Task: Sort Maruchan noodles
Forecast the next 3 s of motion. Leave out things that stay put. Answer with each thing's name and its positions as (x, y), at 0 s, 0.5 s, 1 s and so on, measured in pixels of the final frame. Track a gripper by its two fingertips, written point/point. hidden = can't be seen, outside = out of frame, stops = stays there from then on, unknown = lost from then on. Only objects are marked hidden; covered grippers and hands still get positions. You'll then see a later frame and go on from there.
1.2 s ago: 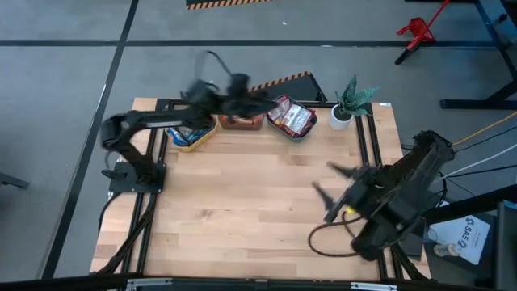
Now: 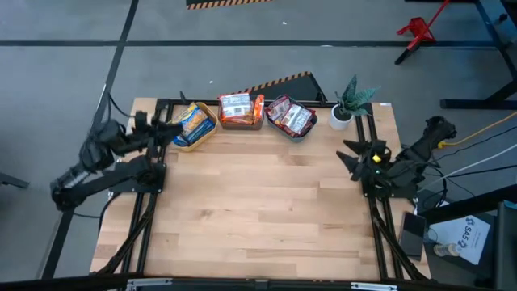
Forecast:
robot's left gripper: (183, 125)/(184, 128) (201, 146)/(201, 149) stops
robot's right gripper: (337, 152)/(343, 142) (334, 157)/(340, 148) (332, 165)/(336, 154) (331, 170)/(334, 158) stops

